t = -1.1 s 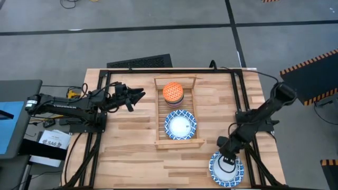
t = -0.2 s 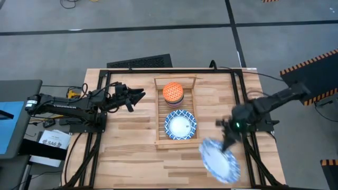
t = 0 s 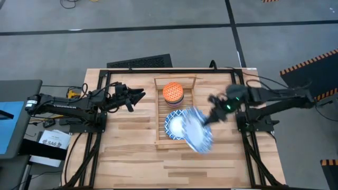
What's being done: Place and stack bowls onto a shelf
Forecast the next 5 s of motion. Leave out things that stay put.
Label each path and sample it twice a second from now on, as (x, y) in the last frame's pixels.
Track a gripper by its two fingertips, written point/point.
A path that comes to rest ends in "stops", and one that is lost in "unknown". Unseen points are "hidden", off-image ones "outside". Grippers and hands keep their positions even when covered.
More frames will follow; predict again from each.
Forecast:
blue and white patterned plate: (197, 130) (182, 116) (183, 126) stops
robot's left gripper: (144, 89)/(145, 92) (143, 89)/(145, 92) (143, 89)/(145, 92) (144, 89)/(145, 93) (144, 89)/(145, 93) (144, 91)/(146, 95) (144, 94)/(144, 99) (143, 101)/(143, 101) (134, 104)/(134, 104) (125, 106)/(125, 106) (132, 114)/(132, 114)
robot's right gripper: (203, 126)/(203, 126) (193, 112)/(193, 112) (193, 122)/(194, 122) (189, 119)/(190, 118) (188, 118)/(192, 116) (203, 115)/(207, 111) (196, 101)/(195, 97) (197, 96)/(196, 96) stops

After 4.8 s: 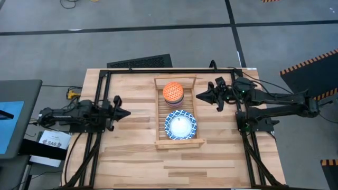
robot's right gripper: (196, 96)/(196, 96) (198, 103)/(198, 103) (209, 110)/(209, 110) (213, 117)/(213, 117) stops

